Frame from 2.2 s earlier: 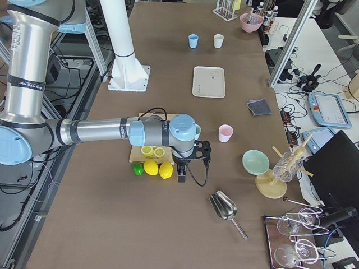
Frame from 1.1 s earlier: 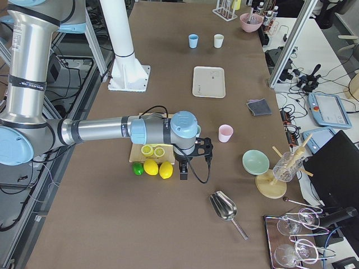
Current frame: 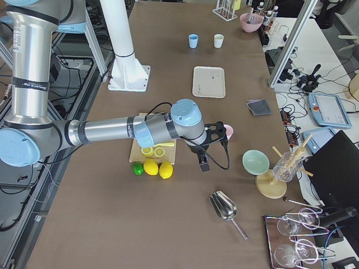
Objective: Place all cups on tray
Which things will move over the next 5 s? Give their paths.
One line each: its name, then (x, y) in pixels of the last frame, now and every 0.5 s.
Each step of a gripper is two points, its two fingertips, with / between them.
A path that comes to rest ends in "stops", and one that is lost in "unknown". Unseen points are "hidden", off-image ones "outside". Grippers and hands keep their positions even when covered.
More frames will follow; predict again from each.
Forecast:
white cup: (219, 41) (219, 41) (219, 41) (219, 41) (219, 41) (219, 41) (219, 41) (219, 48) (219, 57) (218, 66) (217, 68)
robot's left gripper: outside outside (224, 11)/(222, 15) (224, 25)/(222, 30) (222, 31)/(220, 35) (220, 36)/(219, 39) (220, 38)/(220, 38) (220, 45)/(220, 45) (218, 60)/(218, 60) (218, 63)/(218, 63) (217, 63)/(217, 66)
robot's right gripper: (205, 147)/(209, 167) (219, 128)/(220, 146) (221, 114)/(221, 129) (221, 113)/(220, 128) (220, 113)/(220, 128) (220, 113)/(220, 128) (220, 113)/(220, 128) (220, 114)/(219, 129) (219, 114)/(219, 129) (219, 114)/(218, 129) (216, 117)/(215, 132)

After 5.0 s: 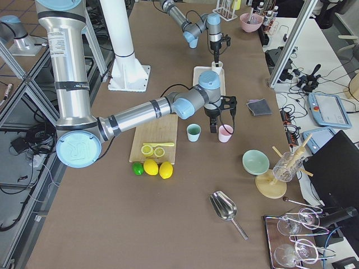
green cup: (194, 133) (194, 133) (194, 133) (194, 132) (195, 129) (196, 126) (198, 114) (200, 95) (201, 84) stops
robot's left gripper: (218, 62)/(217, 65) (229, 34)/(228, 39) (235, 13)/(231, 19) (234, 12)/(231, 18) (234, 13)/(230, 18) (234, 13)/(230, 19) (233, 14)/(230, 19) (233, 14)/(229, 20) (232, 15)/(229, 20) (231, 15)/(228, 20) (217, 16)/(214, 21)
robot's right gripper: (216, 117)/(215, 132) (204, 120)/(203, 134) (195, 127)/(194, 140) (195, 130)/(194, 141) (194, 134)/(194, 138) (196, 132)/(196, 133) (202, 106)/(202, 106) (201, 85)/(201, 86) (201, 83)/(201, 85) (207, 77)/(204, 86) (220, 79)/(219, 90)

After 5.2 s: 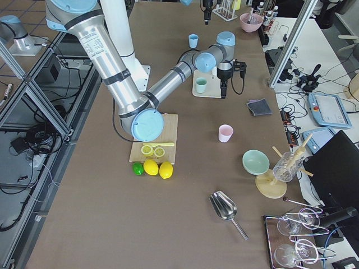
blue cup: (193, 41) (193, 41) (193, 41) (194, 42) (197, 45) (199, 49) (200, 59) (201, 66) stops
robot's left gripper: (211, 18)/(208, 22) (200, 26)/(197, 31) (197, 32)/(194, 37) (196, 36)/(194, 39) (196, 39)/(196, 39) (200, 46)/(200, 46) (201, 61)/(201, 61) (203, 62)/(203, 63) (213, 41)/(212, 46) (221, 9)/(217, 14) (220, 4)/(216, 8)
robot's right gripper: (223, 86)/(223, 97) (224, 107)/(226, 120) (222, 112)/(225, 125) (222, 113)/(224, 126) (221, 114)/(223, 128) (220, 117)/(222, 130) (219, 119)/(221, 133) (219, 120)/(221, 133) (218, 121)/(221, 135) (224, 127)/(227, 141) (225, 130)/(227, 143)

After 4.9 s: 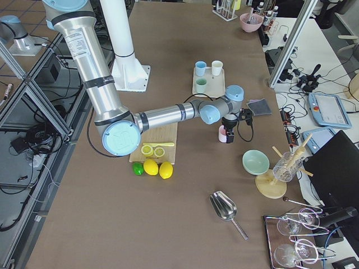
pink cup: (225, 133) (225, 131) (224, 129) (222, 120) (219, 104) (216, 88) stops
robot's left gripper: (220, 4)/(216, 8) (220, 4)/(215, 8) (220, 4)/(215, 8) (221, 4)/(216, 8) (221, 1)/(217, 6) (220, 1)/(216, 6) (220, 1)/(216, 6) outside/(216, 1) outside outside outside
robot's right gripper: (225, 129)/(228, 142) (222, 133)/(224, 143) (224, 133)/(224, 133) (226, 113)/(226, 113) (220, 93)/(220, 93) (213, 86)/(213, 87) (220, 78)/(218, 87) (235, 89)/(236, 101) (236, 124)/(241, 139) (217, 157)/(221, 176) (199, 172)/(201, 192)

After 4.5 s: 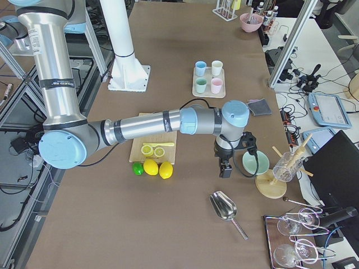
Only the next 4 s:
robot's right gripper: (218, 156)/(222, 175) (199, 172)/(201, 191) stops

